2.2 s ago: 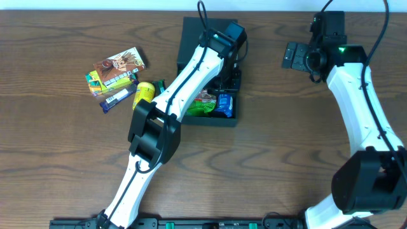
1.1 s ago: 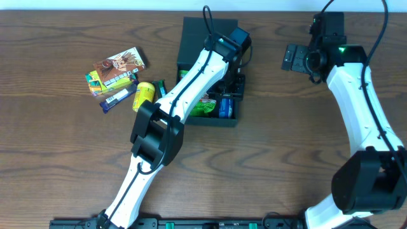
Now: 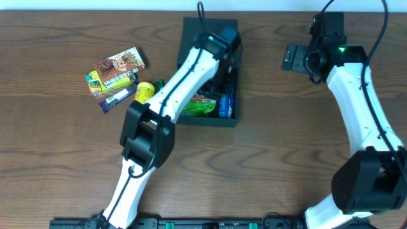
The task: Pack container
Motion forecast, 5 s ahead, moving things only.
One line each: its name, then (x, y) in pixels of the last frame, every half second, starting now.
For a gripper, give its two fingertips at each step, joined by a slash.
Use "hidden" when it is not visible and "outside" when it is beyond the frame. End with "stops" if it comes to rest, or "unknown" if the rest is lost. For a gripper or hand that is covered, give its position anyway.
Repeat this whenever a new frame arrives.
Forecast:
brown Pocky box: (120, 66) (120, 66) (120, 66) (120, 66) (120, 66) (120, 66) (120, 67) (121, 69) (120, 69) (120, 68) (125, 57)
robot's left gripper: (219, 98)/(219, 98) (128, 38)/(129, 38) (101, 46)/(127, 58) (108, 52)/(130, 65) (110, 51)/(131, 65) (112, 51)/(133, 65) (117, 51)/(134, 69) (120, 60)/(135, 78) (120, 59)/(134, 75) (119, 60)/(131, 72) (114, 43)/(129, 54)

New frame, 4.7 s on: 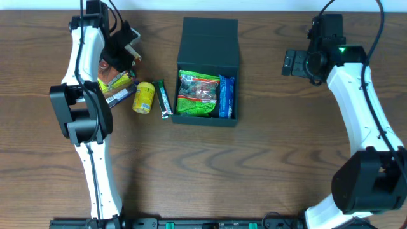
brown Pocky box: (118, 66) (129, 51) (174, 59) (191, 74) (204, 87) (202, 94) (207, 93) (207, 93) (204, 93) (200, 92) (194, 90)
robot's left gripper: (115, 55)/(129, 67) (125, 41)/(140, 52) (169, 46)/(184, 59) (192, 57)/(210, 70) (199, 75)/(216, 85) (188, 84)/(211, 96) (176, 70)/(187, 72) (167, 68)/(168, 68) (173, 70)/(173, 70) (176, 75)/(177, 75) (177, 75)/(178, 75)
robot's right gripper: (288, 66)/(321, 72) (288, 66)/(321, 72) (288, 69)/(321, 74) (288, 70)/(321, 76) (288, 75)/(321, 80) (288, 77)/(321, 82) (288, 78)/(292, 79) (235, 85)/(235, 85) (225, 89)/(225, 89) (219, 82)/(219, 82) (208, 84)/(208, 84)

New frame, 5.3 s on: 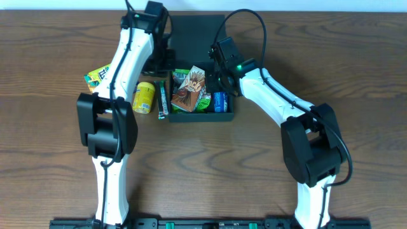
robot's left gripper: (165, 75)/(166, 75) (166, 71)/(166, 71) (169, 69)/(169, 69) stops
robot's right gripper: (212, 84)/(212, 84) (219, 79)/(219, 79) (217, 70)/(217, 70) (206, 67)/(206, 67) (212, 72)/(212, 72) (217, 82)/(217, 82) (211, 79)/(211, 79) (198, 77)/(198, 77) (198, 88)/(198, 88) (195, 90)/(195, 90) (194, 75)/(194, 75)

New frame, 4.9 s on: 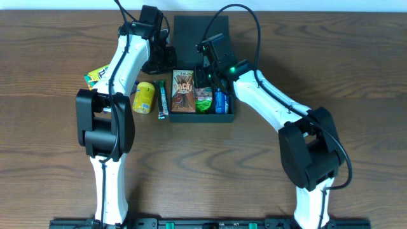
robot's left gripper: (171, 69)/(171, 69) (171, 69)/(171, 69) (171, 69)/(171, 69) (171, 69)/(171, 69) (165, 57)/(165, 57) (118, 50)/(128, 53) (95, 55)/(123, 64) (79, 73)/(105, 76) (75, 46)/(100, 60) (87, 43)/(106, 63) (97, 58)/(110, 80)
robot's right gripper: (197, 76)/(197, 76) (190, 78)/(190, 78) (189, 82)/(189, 82) (190, 80)/(190, 80) (227, 40)/(227, 40) (240, 43)/(240, 43) (241, 42)/(241, 42) (247, 41)/(247, 41) (231, 38)/(261, 32) (232, 45)/(261, 40) (232, 45)/(261, 40)

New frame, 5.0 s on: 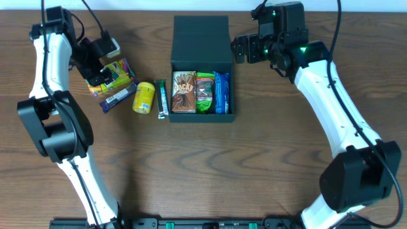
yellow-green Pretz box: (110, 76) (110, 76) (110, 75) (109, 73) (109, 72) (109, 71) (106, 53) (136, 36) (171, 47) (181, 60) (183, 71)
robot's left gripper: (97, 59)/(110, 80) (97, 64)/(110, 85) (98, 67)/(110, 88) (98, 67)/(109, 87) (98, 65)/(109, 85) (99, 66)/(109, 84) (93, 45)/(106, 64) (122, 22)/(137, 42) (161, 40)/(176, 57) (177, 63)/(194, 76) (176, 75)/(196, 80)

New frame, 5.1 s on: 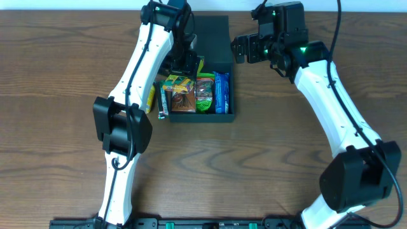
yellow-green Pretz box: (183, 73) (182, 79) (184, 86) stops
robot's left gripper: (174, 76)/(195, 80) (173, 82)/(195, 83) (169, 79)/(199, 79) (183, 76)/(184, 76) (182, 87)/(183, 87) (181, 94)/(182, 94) (183, 93)/(183, 93) (178, 84)/(178, 84) (126, 50)/(148, 50) (119, 54)/(149, 60) (133, 87)/(154, 93)
robot's right gripper: (232, 45)/(261, 40) (232, 45)/(261, 40) (232, 45)/(261, 40) (232, 45)/(261, 40) (232, 45)/(261, 40) (232, 45)/(261, 40) (232, 45)/(261, 40) (232, 45)/(261, 40) (232, 45)/(261, 40) (223, 46)/(253, 41) (220, 48)/(249, 43)

